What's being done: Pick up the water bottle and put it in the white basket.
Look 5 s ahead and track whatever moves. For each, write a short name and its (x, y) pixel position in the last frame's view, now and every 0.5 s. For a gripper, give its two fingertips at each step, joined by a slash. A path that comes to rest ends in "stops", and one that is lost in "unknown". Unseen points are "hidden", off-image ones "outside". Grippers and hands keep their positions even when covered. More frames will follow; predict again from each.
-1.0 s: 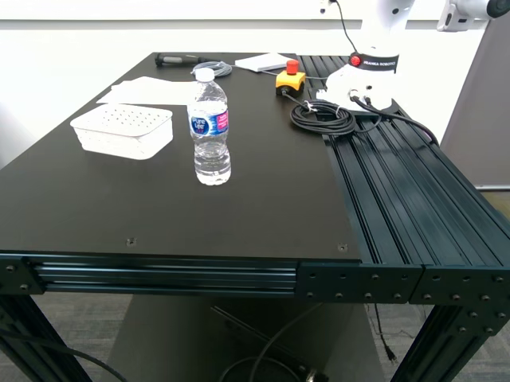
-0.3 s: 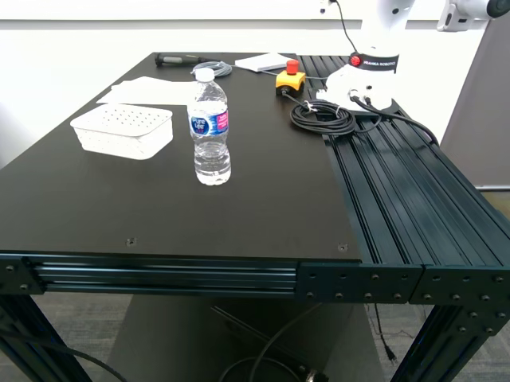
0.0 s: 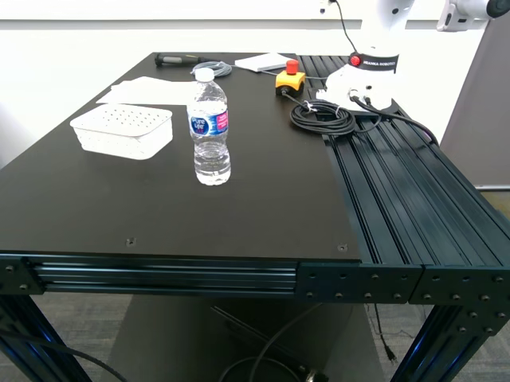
clear plastic water bottle: (210, 129) (210, 129) (210, 129) (210, 129) (207, 121) (180, 75) (127, 45) (105, 54) (117, 96) (123, 118) (125, 117)
black robot gripper: outside (124, 23)/(118, 19) (178, 59)/(172, 54) (202, 80)/(194, 73) (210, 89)/(205, 81) (179, 38)/(176, 32) (124, 9)/(124, 5) (104, 20)/(104, 16) (112, 30)/(108, 25) stops

